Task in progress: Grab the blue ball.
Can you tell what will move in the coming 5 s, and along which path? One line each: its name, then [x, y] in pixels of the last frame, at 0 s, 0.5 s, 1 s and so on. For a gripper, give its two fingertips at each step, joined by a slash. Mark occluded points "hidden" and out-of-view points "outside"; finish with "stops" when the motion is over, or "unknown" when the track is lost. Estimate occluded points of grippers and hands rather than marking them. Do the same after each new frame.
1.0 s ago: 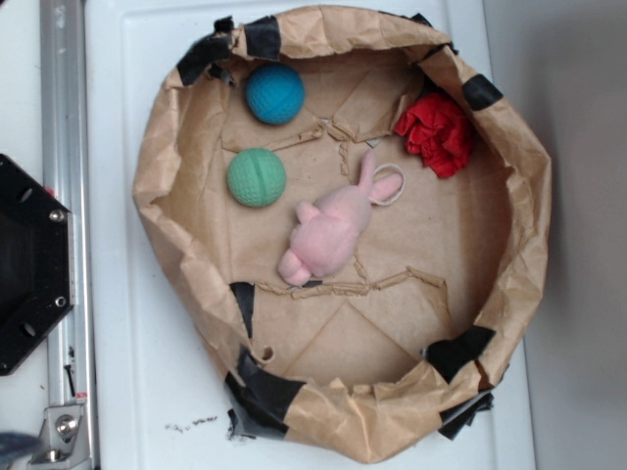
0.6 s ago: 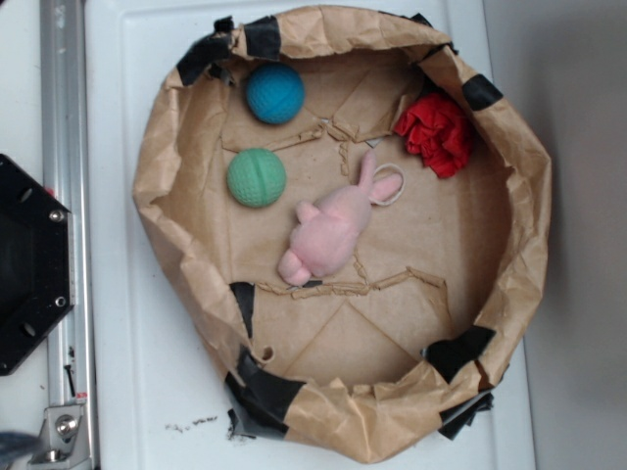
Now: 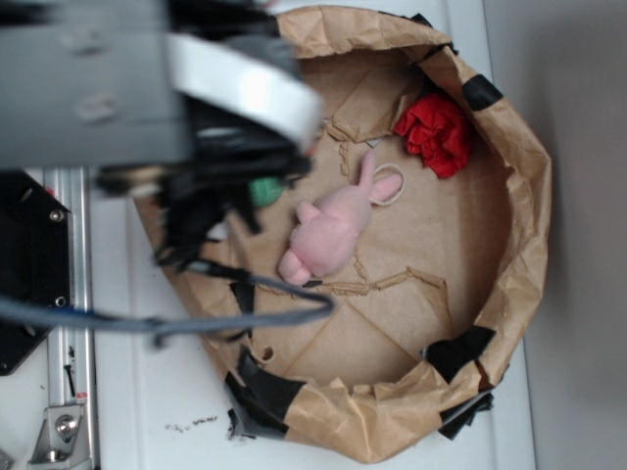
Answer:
green ball: [256, 177] [256, 177] hidden [256, 177] [257, 175] [262, 171] [268, 166] [272, 167] [265, 193] [258, 190] [259, 189]
robot's right gripper: [251, 65]/[226, 182] [343, 71]/[305, 164] [311, 122]/[251, 192] [300, 67]/[244, 133] [312, 72]/[254, 130] [316, 61]/[258, 118] [313, 53]/[269, 100] [302, 53]/[271, 89] [315, 93]/[286, 134] [358, 112]/[333, 162] [329, 145]/[334, 201]

